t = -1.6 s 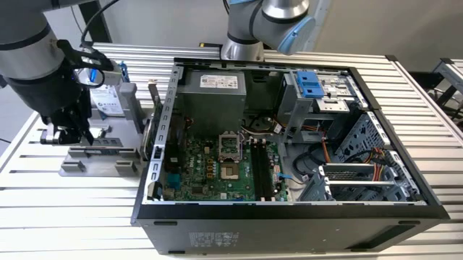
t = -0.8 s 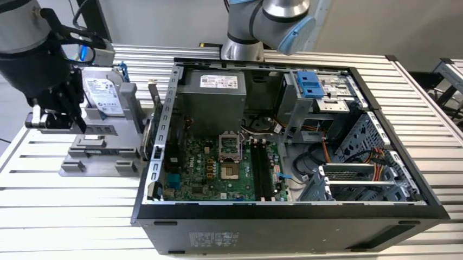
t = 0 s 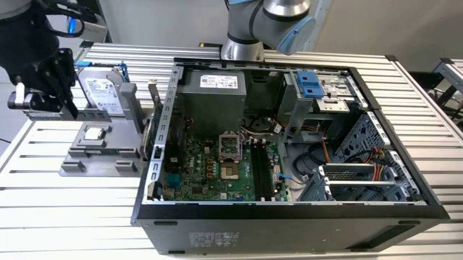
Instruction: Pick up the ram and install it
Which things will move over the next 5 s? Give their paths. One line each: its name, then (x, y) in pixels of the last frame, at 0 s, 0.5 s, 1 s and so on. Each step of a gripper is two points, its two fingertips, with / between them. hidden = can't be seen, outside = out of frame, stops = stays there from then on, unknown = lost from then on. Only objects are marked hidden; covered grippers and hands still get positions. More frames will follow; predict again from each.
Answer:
RAM stick: (67, 116) (60, 105) (54, 96) (57, 94) (70, 95) (86, 95) (101, 95) (116, 95) (131, 95) (146, 96) (162, 96)
gripper: (70, 115)/(70, 115) (64, 105)/(64, 105) (58, 94)/(58, 94) (60, 94)/(60, 94) (75, 94)/(75, 94) (91, 94)/(91, 94) (106, 95)/(106, 95) (121, 95)/(121, 95) (136, 96)/(136, 96) (152, 96)/(152, 96) (166, 96)/(166, 96)

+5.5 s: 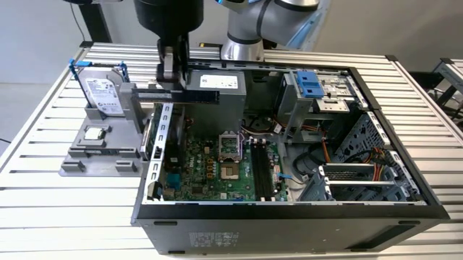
RAM stick: (177, 96) (191, 97) (206, 97) (219, 97) (234, 97) (248, 97) (264, 98) (275, 98) (279, 98) stops
gripper: (181, 97)/(181, 97) (195, 97)/(195, 97) (210, 97)/(210, 97) (224, 97)/(224, 97) (238, 98)/(238, 98) (252, 98)/(252, 98) (265, 98)/(265, 98) (281, 99)/(281, 99) stops

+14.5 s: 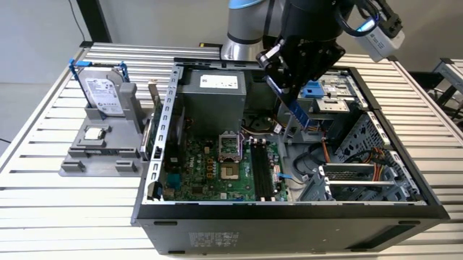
RAM stick: (288, 100) (288, 100) (288, 101) (288, 103) (287, 104) (286, 106) (286, 108) (286, 112) (285, 116) (285, 119) (286, 121)
gripper: (288, 100)/(288, 100) (288, 100)/(288, 100) (288, 101)/(288, 101) (288, 101)/(288, 101) (287, 102)/(287, 102) (286, 106)/(286, 106) (286, 110)/(286, 110) (286, 113)/(286, 113) (285, 116)/(285, 116) (284, 118)/(284, 118) (286, 120)/(286, 120)

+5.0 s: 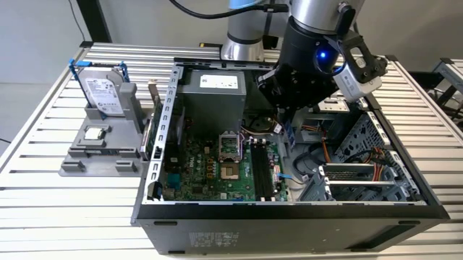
RAM stick: (286, 121) (288, 125) (289, 129) (287, 132) (285, 135) (282, 139) (280, 142) (279, 146) (279, 150) (278, 154) (277, 157)
gripper: (286, 120)/(286, 120) (288, 124)/(288, 124) (287, 127)/(287, 127) (285, 130)/(285, 130) (283, 133)/(283, 133) (281, 136)/(281, 136) (280, 139)/(280, 139) (279, 143)/(279, 143) (278, 147)/(278, 147) (278, 152)/(278, 152) (277, 155)/(277, 155)

